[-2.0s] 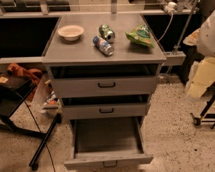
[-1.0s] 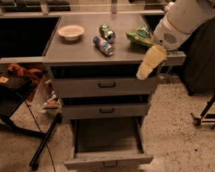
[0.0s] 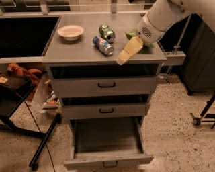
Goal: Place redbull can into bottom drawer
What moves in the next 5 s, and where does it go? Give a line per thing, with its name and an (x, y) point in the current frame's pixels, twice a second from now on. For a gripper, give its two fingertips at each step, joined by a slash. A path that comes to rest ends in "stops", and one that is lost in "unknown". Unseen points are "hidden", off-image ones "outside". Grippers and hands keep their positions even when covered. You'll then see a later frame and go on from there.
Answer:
robot gripper with yellow fingers: (119, 63)/(138, 32) (112, 59)/(132, 31) (104, 54)/(126, 31) (97, 52)/(120, 31) (90, 49)/(115, 32) (86, 48)/(112, 34) (85, 48)/(110, 35) (83, 47)/(108, 35) (80, 46)/(106, 36) (81, 49)/(106, 39) (87, 49)/(104, 42)

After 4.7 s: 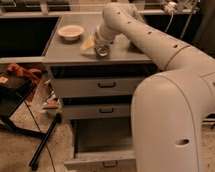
blue and silver Red Bull can: (100, 46) (100, 46) (102, 47) (105, 49) (109, 51) (114, 68) (119, 91) (118, 104) (118, 111) (118, 120) (115, 127)
robot gripper with yellow fingers: (82, 49)/(106, 40) (89, 49)/(103, 43) (94, 50)/(105, 45) (97, 52)/(108, 47) (100, 54)/(111, 48) (107, 72)/(116, 65) (112, 95)/(120, 88) (111, 108)/(119, 101) (112, 115)/(120, 108) (113, 124)/(119, 118) (110, 129)/(116, 124)

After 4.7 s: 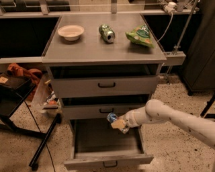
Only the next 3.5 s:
blue and silver Red Bull can: (118, 123) (114, 128) (113, 134) (112, 135) (114, 136) (117, 136) (119, 134) (119, 136)
robot gripper with yellow fingers: (112, 126)/(119, 120) (109, 131)/(115, 126) (107, 136)/(114, 132) (107, 136)/(113, 132) (109, 137)/(115, 134) (112, 137)/(118, 134) (114, 135)/(119, 132) (114, 136)/(120, 132)

